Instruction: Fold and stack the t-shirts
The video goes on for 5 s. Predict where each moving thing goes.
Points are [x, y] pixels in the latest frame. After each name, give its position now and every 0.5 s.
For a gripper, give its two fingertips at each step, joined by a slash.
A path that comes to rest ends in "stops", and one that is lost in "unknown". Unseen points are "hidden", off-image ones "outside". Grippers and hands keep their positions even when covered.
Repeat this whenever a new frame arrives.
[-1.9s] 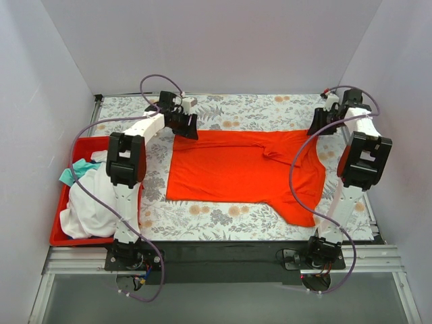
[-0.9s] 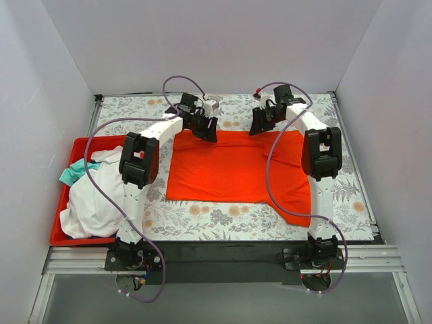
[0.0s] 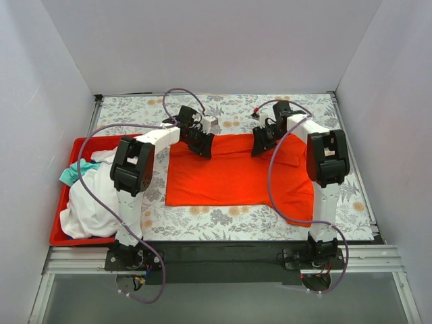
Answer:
orange-red t-shirt: [250, 173] [250, 173] [250, 164] [250, 160] [250, 159] [250, 159] [250, 159] [250, 159] [249, 159] [248, 160] [246, 159]
robot's left gripper: [206, 154]/[211, 157] [184, 142]/[191, 143] [184, 133]/[191, 134] [177, 139]/[188, 144] [169, 166]/[179, 174] [170, 167]/[179, 175] [168, 176]/[175, 185] [177, 188]/[179, 196] [177, 189]/[178, 195] [174, 197]/[175, 199] [174, 186]/[175, 188]
robot's right gripper: [252, 155]/[256, 154] [284, 140]/[290, 139] [289, 135]/[295, 133] [303, 139]/[314, 129] [307, 189]/[313, 181] [310, 198]/[315, 190] [312, 197]/[313, 196] [312, 196]/[312, 196] [310, 196]/[310, 196] [312, 195]/[312, 195] [314, 176]/[314, 176]

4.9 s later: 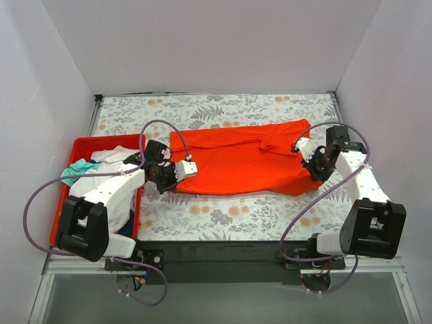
orange-red t-shirt: [246, 159] [247, 154] [247, 150] stops
robot's left gripper: [175, 188]/[175, 190] [174, 172]/[174, 174] [175, 165]/[175, 167] [174, 163]/[175, 164] [174, 163]/[175, 165] [175, 160]/[175, 161] [168, 156]/[174, 162] [168, 164]/[177, 166] [166, 172]/[177, 173] [169, 174]/[178, 174] [173, 172]/[177, 172]
robot's right gripper: [314, 179]/[314, 179] [312, 158]/[312, 158] [307, 145]/[307, 145] [303, 138]/[303, 138] [301, 138]/[301, 138] [300, 136]/[300, 136] [303, 141]/[309, 135] [311, 157]/[320, 154] [308, 162]/[317, 160] [311, 162]/[314, 161] [312, 162]/[313, 162]

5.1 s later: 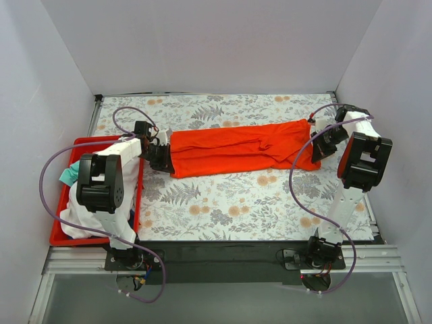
robot's left gripper: [174, 172]/[175, 172] [171, 170]/[172, 170] [166, 178]/[167, 179] [164, 186]/[167, 187] [177, 146]/[186, 153] [251, 151]/[251, 162] [273, 162]/[272, 169] [278, 161]/[277, 169] [282, 166]/[280, 172] [279, 165]/[279, 167] [275, 154]/[275, 156]
robot's right gripper: [312, 162]/[312, 162] [317, 161]/[317, 161] [321, 161]/[321, 161] [317, 165]/[322, 163] [309, 143]/[314, 142] [299, 148]/[303, 148] [298, 145]/[304, 146] [301, 145]/[308, 147] [300, 148]/[306, 150] [299, 145]/[299, 145] [299, 141]/[301, 142]

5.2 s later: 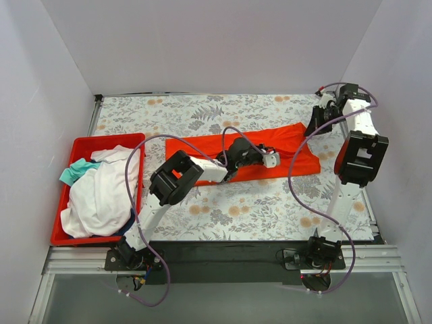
orange-red t-shirt: [244, 157] [244, 157] [244, 157] [244, 157] [242, 148] [244, 147] [248, 188] [248, 190] [245, 181] [241, 170] [240, 169]
robot's left gripper: [272, 147]/[273, 149] [258, 146]/[259, 148] [236, 132]/[242, 138] [202, 123]/[212, 132] [199, 156]/[207, 165] [208, 171]/[211, 177] [250, 223]/[251, 229] [229, 174]/[233, 178] [199, 164]/[203, 165] [193, 152]/[198, 152] [218, 151]/[223, 151]
robot's right gripper: [304, 135]/[304, 135] [307, 141]/[307, 141] [302, 152]/[302, 152] [294, 156]/[294, 156] [290, 120]/[290, 120] [297, 96]/[297, 96] [306, 124]/[306, 124] [285, 143]/[285, 143] [271, 150]/[271, 150] [252, 129]/[253, 129] [259, 130]/[259, 130]

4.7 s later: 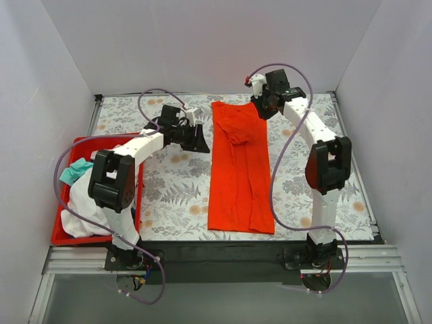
orange-red t-shirt: [240, 169] [240, 169] [236, 162] [231, 151] [231, 151] [231, 151] [231, 151] [231, 151] [230, 153] [229, 153] [229, 148]
robot's left gripper: [205, 151]/[210, 151] [220, 154]/[223, 154] [213, 148]/[216, 148] [208, 139]/[213, 139] [195, 105]/[208, 115] [199, 186]/[202, 203] [207, 202]/[207, 216] [209, 200]/[209, 212] [212, 204]/[212, 206] [214, 204]/[214, 206] [211, 168]/[212, 170]
robot's right gripper: [259, 117]/[260, 116] [259, 152]/[259, 152] [252, 147]/[252, 147] [244, 138]/[249, 135] [251, 95]/[267, 80] [259, 193]/[263, 172] [257, 212]/[256, 198] [254, 210]/[253, 202] [251, 205]/[251, 205] [248, 203]/[248, 203] [249, 168]/[249, 168]

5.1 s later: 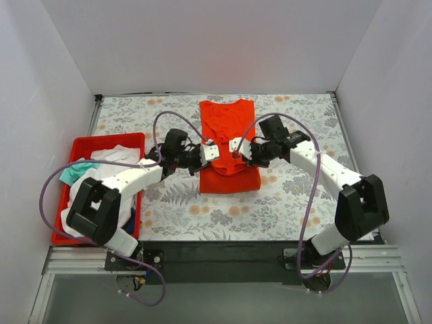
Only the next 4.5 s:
orange-red t-shirt: [229, 147] [229, 142] [229, 141] [229, 140] [229, 140] [229, 140] [229, 140] [228, 134] [230, 154] [227, 178]
robot's left gripper: [212, 164]/[212, 166] [210, 143]/[211, 145] [211, 142]/[211, 144] [209, 134]/[212, 141] [205, 147]/[210, 160] [204, 169]/[206, 182] [205, 175]/[205, 179] [209, 156]/[209, 158] [205, 181]/[205, 183] [201, 175]/[201, 177]
robot's right gripper: [248, 163]/[248, 163] [247, 147]/[247, 147] [247, 145]/[247, 145] [249, 140]/[249, 135] [250, 153]/[251, 146] [251, 179]/[251, 170] [252, 176]/[252, 176] [251, 156]/[251, 156] [257, 182]/[257, 182] [253, 177]/[253, 177]

